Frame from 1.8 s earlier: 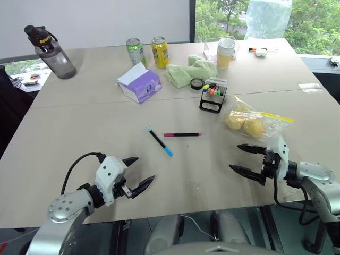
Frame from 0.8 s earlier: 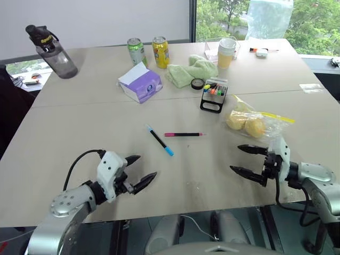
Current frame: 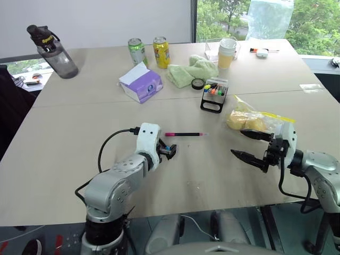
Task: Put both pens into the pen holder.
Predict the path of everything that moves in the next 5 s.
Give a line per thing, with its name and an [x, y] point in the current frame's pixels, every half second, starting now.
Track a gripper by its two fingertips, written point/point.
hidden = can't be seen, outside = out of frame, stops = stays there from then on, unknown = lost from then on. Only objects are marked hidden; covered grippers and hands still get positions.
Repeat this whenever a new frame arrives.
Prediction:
black pen with blue ends: [159, 140] hidden hidden [140, 134] [155, 122] [175, 108] [195, 94] [203, 87] [202, 88] stops
left gripper: [151, 140]/[173, 149] [146, 145]/[161, 149] [138, 146]/[147, 147] [139, 138]/[142, 138] [151, 126]/[156, 128] [157, 120]/[167, 127] [163, 115]/[179, 126] [167, 111]/[186, 125] [165, 111]/[184, 125] [162, 111]/[181, 125] [154, 116]/[173, 130]
right gripper: [240, 131]/[231, 150] [240, 132]/[231, 151] [234, 133]/[227, 151] [212, 135]/[207, 156] [195, 136]/[192, 158] [197, 112]/[193, 127] [199, 88]/[195, 96] [192, 76]/[189, 81] [194, 76]/[192, 81] [197, 75]/[195, 81] [196, 76]/[191, 90]

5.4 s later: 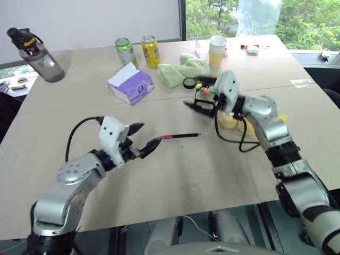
black pen with blue ends: [200, 90] [200, 90] [199, 90] [198, 90] [197, 90] hidden hidden [193, 89] [193, 89] [193, 89] hidden
black pen with pink ends: [184, 135] [185, 135] [184, 136] [182, 137] [180, 132] [175, 100] [175, 79] [181, 74] [182, 85] [176, 105] [169, 109]
left gripper: [144, 123]/[163, 137] [136, 139]/[153, 153] [134, 145]/[150, 160] [135, 142]/[150, 157] [136, 139]/[152, 154] [141, 129]/[157, 144] [146, 121]/[162, 136] [148, 116]/[165, 132] [145, 105]/[162, 118] [144, 93]/[160, 102] [153, 100]/[161, 106]
right gripper: [195, 78]/[183, 102] [188, 114]/[184, 134] [185, 128]/[185, 142] [184, 133]/[184, 141] [183, 130]/[183, 134] [178, 98]/[177, 103] [177, 77]/[176, 82] [181, 72]/[180, 77] [181, 82]/[179, 87] [177, 104]/[176, 110] [180, 112]/[179, 123]

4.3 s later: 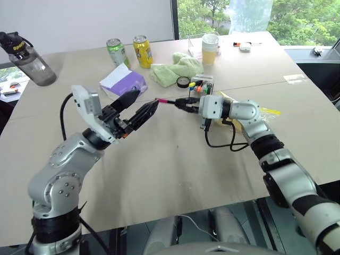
black pen with pink ends: [179, 104] [172, 107] [165, 111] [171, 118] [171, 126] [174, 129] [192, 112] [189, 91] [192, 88] [195, 84] [199, 85]
left gripper: [141, 90]/[159, 100] [149, 97]/[161, 104] [158, 104]/[162, 108] [167, 110]/[169, 114] [169, 118]/[171, 122] [173, 120]/[175, 124] [159, 113]/[173, 131] [150, 103]/[167, 118] [150, 104]/[167, 119] [149, 105]/[167, 120] [145, 114]/[163, 129]
right gripper: [175, 100]/[174, 105] [178, 108]/[177, 117] [182, 116]/[181, 130] [172, 136]/[171, 150] [183, 128]/[182, 140] [177, 132]/[175, 139] [188, 109]/[188, 115] [185, 84]/[186, 88] [189, 81]/[189, 86] [193, 77]/[192, 83] [200, 88]/[197, 98]

